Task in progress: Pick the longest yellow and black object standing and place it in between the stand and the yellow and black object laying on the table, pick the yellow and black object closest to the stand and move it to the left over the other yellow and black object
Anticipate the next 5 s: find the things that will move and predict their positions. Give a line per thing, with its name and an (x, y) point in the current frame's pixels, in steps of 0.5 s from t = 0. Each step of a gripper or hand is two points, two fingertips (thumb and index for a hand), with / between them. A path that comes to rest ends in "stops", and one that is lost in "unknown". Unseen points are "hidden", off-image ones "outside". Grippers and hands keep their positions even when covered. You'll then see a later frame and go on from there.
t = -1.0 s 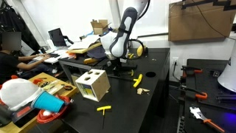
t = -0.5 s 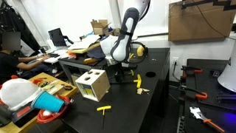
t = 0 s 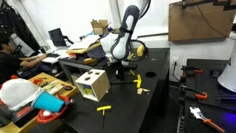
thin yellow and black T-handle hex key: (125, 74) (127, 75) (128, 76) (131, 76) (132, 81) (132, 88) stops
human hand on the left: (41, 57)/(45, 55) (42, 56)/(45, 55) (43, 56)/(46, 54) (43, 56)/(46, 55) (42, 56)/(46, 55) (25, 51)/(27, 49) (17, 51)/(17, 49) (17, 54)/(17, 51) stops
human hand on the right: (44, 55)/(47, 55) (49, 55)/(52, 55) (54, 55)/(58, 56) (50, 55)/(54, 55) (47, 55)/(50, 54) (35, 59)/(37, 59) (28, 64)/(31, 64) (28, 65)/(31, 66) stops
gripper: (123, 76)/(122, 79) (123, 76)/(122, 78) (126, 76)/(126, 77) (128, 75)/(128, 77) (131, 81)/(131, 82) (126, 89)/(125, 90) (127, 85)/(125, 89) (127, 70)/(123, 77) (129, 57)/(126, 63) (130, 49)/(126, 55) (128, 42)/(124, 47)

